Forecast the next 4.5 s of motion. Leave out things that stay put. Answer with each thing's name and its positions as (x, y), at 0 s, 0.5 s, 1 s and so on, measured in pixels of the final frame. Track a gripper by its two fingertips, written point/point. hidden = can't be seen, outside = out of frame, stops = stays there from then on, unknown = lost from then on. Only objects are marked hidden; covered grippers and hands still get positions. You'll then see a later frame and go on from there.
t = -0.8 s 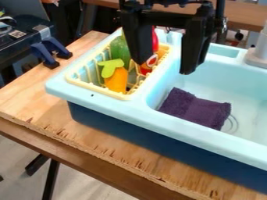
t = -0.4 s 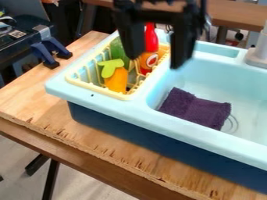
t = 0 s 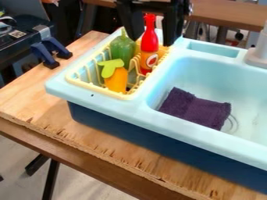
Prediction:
purple cloth: (194, 111) (194, 111) (194, 111) (194, 111) (196, 112) (206, 113) (217, 116) (227, 118) (236, 121) (238, 122)
black robot gripper: (136, 40)/(168, 46) (166, 75)/(199, 83) (179, 100)/(213, 109) (166, 108)/(200, 118) (166, 114)/(200, 124) (181, 118)/(216, 127) (196, 120)/(231, 129) (208, 122)/(243, 132) (220, 124)/(256, 135) (225, 122)/(263, 136)

